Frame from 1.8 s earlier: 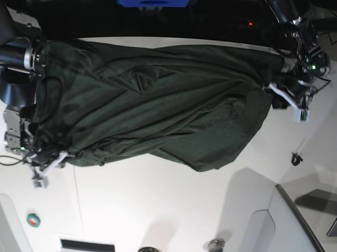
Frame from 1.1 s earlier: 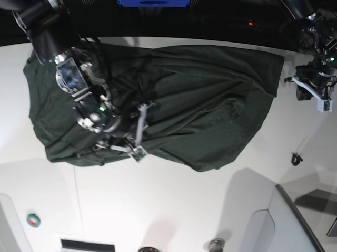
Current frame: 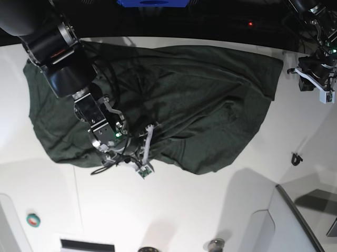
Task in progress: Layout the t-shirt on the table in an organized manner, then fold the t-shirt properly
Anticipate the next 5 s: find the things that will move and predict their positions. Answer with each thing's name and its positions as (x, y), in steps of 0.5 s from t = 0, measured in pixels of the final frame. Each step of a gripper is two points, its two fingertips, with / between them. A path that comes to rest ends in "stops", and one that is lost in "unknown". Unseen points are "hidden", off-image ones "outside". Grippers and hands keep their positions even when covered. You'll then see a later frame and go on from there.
robot's left gripper: (307, 89)/(303, 90) (306, 90)/(301, 90) (306, 89)/(301, 89) (306, 89)/(301, 89) (306, 89)/(302, 89) (301, 98)/(296, 98) (249, 138)/(245, 137) (255, 141)/(250, 142) (250, 157)/(228, 158) (243, 151)/(243, 151) (215, 136)/(215, 135)
robot's right gripper: (148, 152)/(146, 153) (152, 154)/(140, 162) (160, 153)/(149, 161) (155, 159)/(155, 159) (119, 186)/(119, 186) (65, 202)/(64, 202) (72, 193)/(71, 193) (99, 164)/(87, 167) (106, 151)/(94, 153) (107, 143)/(95, 146) (108, 142)/(96, 145)

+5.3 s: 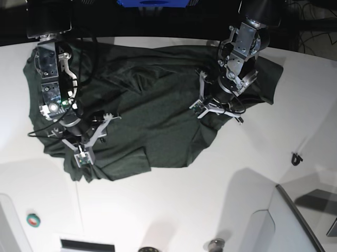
robot's left gripper: (206, 115)/(205, 114) (227, 132)/(211, 118) (245, 150)/(226, 148) (231, 140)/(219, 138) (236, 154)/(236, 154) (254, 146)/(236, 147) (239, 142)/(221, 141) (230, 140)/(230, 140) (244, 170)/(243, 170) (235, 178)/(234, 177) (248, 188)/(237, 185)
robot's right gripper: (108, 142)/(96, 145) (108, 142)/(96, 145) (107, 142)/(95, 144) (107, 144)/(95, 147) (106, 141)/(95, 144) (112, 141)/(101, 144) (112, 141)/(101, 144) (112, 141)/(100, 144) (112, 141)/(100, 144) (112, 142)/(101, 145) (115, 144)/(103, 147)

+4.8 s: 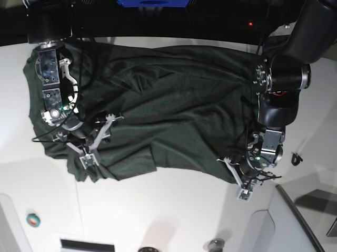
robot's left gripper: (237, 182)/(236, 182) (258, 190)/(230, 184) (261, 140)/(261, 140) (267, 115)/(267, 115) (280, 137)/(280, 137) (244, 147)/(244, 147) (252, 153)/(252, 153) (249, 148)/(248, 148) (244, 119)/(244, 119) (266, 115)/(266, 115) (270, 118)/(270, 118)
robot's right gripper: (113, 142)/(101, 146) (115, 144)/(103, 147) (132, 154)/(132, 154) (168, 159)/(168, 159) (156, 159)/(156, 159) (57, 169)/(57, 169) (58, 133)/(57, 133) (45, 114)/(45, 114) (41, 148)/(41, 148) (62, 155)/(53, 157) (73, 171)/(63, 173)

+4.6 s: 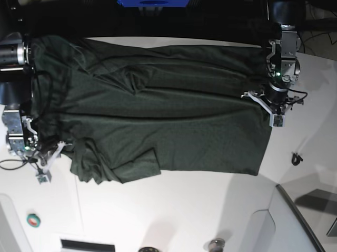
robot's left gripper: (268, 119)/(268, 119) (270, 118)/(270, 118) (285, 117)/(285, 117) (291, 114)/(291, 114) (290, 110)/(290, 110) (290, 109)/(290, 109) (290, 109)/(290, 109) (291, 111)/(290, 111) (291, 115)/(291, 115) (291, 120)/(291, 120) (294, 119)/(294, 119)
robot's right gripper: (61, 157)/(52, 158) (96, 172)/(85, 175) (151, 169)/(141, 173) (154, 161)/(139, 167) (154, 160)/(136, 168) (156, 159)/(142, 164) (149, 161)/(149, 161) (151, 194)/(150, 195) (166, 128)/(165, 129) (232, 50)/(231, 50) (229, 103)/(229, 104)

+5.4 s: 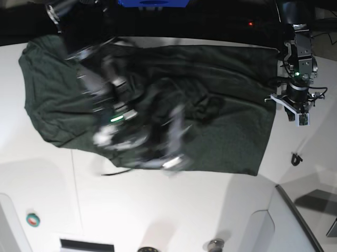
robot's left gripper: (293, 119)/(293, 119) (292, 129)/(292, 129) (299, 131)/(292, 131) (302, 141)/(285, 144) (288, 147)/(272, 152) (274, 147)/(262, 150) (268, 150)/(268, 150) (270, 149)/(270, 149) (287, 146)/(267, 151) (264, 150)/(259, 151) (258, 153)/(258, 153)
robot's right gripper: (194, 140)/(183, 152) (62, 165)/(47, 168) (70, 146)/(51, 149) (62, 144)/(58, 145) (61, 144)/(60, 144) (60, 144)/(59, 144) (58, 154)/(57, 154) (58, 154)/(57, 155) (58, 152)/(57, 152) (58, 152)/(57, 153) (57, 161)/(57, 161)

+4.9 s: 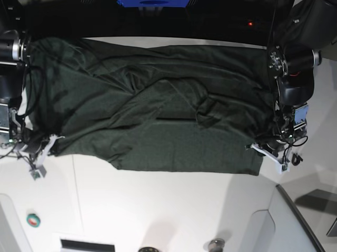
dark green t-shirt: (150, 106) (149, 105) (149, 101) (150, 97) (150, 93) (150, 93) (150, 93) (152, 93) (154, 93) (153, 102) (152, 109)
robot's left gripper: (261, 153)/(260, 153) (263, 150)/(262, 150) (269, 138)/(268, 138) (268, 123)/(267, 123) (280, 130)/(261, 127) (274, 132)/(256, 134) (258, 135)/(257, 135) (257, 137)/(257, 137) (256, 139)/(256, 139) (258, 158)/(258, 158) (260, 180)/(260, 180)
robot's right gripper: (58, 154)/(57, 154) (58, 158)/(57, 158) (59, 144)/(58, 144) (51, 133)/(50, 134) (54, 142)/(40, 147) (54, 144)/(40, 149) (76, 149)/(59, 157) (106, 141)/(89, 152) (100, 144)/(97, 146) (96, 162)/(96, 162) (99, 176)/(99, 176)

